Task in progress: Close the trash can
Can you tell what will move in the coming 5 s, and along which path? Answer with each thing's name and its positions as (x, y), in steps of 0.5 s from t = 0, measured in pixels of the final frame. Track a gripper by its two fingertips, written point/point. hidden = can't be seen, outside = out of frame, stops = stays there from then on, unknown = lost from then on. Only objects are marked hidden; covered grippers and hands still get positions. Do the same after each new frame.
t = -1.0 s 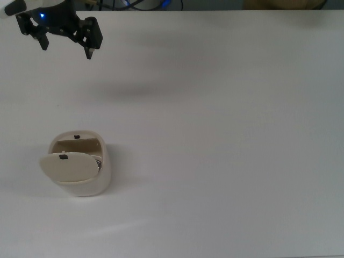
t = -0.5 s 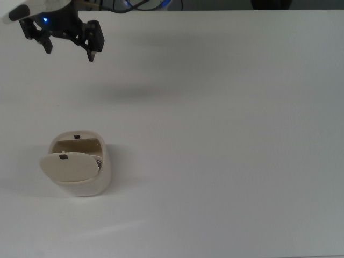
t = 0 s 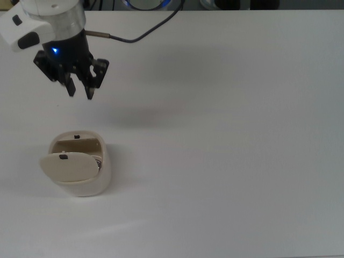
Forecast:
beige trash can lid: (69, 167) (69, 167) (69, 166) (70, 165) (74, 158) stops
gripper: (73, 94)/(91, 97) (66, 127)/(66, 127) (59, 161)/(60, 161) (59, 163)/(60, 163) (69, 153)/(69, 153) (77, 143)/(78, 143) (79, 142)/(79, 142) (81, 139)/(82, 139) (65, 100)/(85, 103) (56, 54)/(96, 61) (57, 49)/(97, 56)

